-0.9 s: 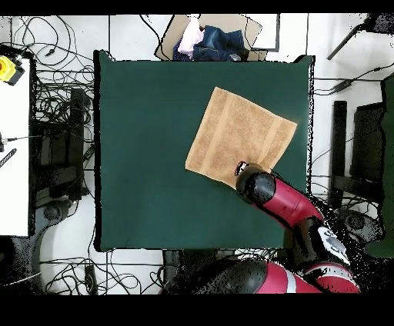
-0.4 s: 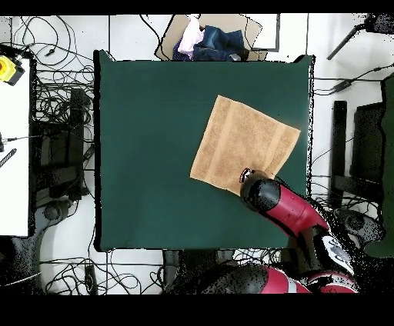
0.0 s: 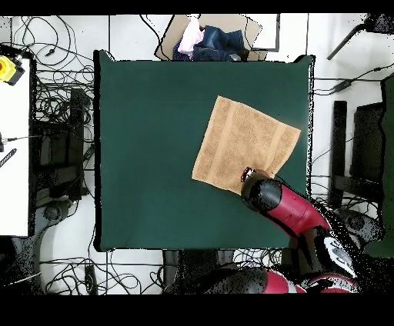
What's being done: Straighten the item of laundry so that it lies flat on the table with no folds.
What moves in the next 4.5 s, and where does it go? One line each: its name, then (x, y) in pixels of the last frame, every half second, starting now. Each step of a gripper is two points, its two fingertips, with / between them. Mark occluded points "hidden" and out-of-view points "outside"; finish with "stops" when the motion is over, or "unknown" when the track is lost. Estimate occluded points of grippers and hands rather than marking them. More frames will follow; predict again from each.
gripper: (256, 176)/(256, 176) (253, 175)/(263, 179) (254, 174)/(264, 178) (250, 175)/(261, 179) (254, 152)/(265, 155) (260, 137)/(272, 140) (261, 136)/(273, 139) (261, 136)/(272, 139) (267, 136)/(279, 139) (267, 146)/(280, 150)

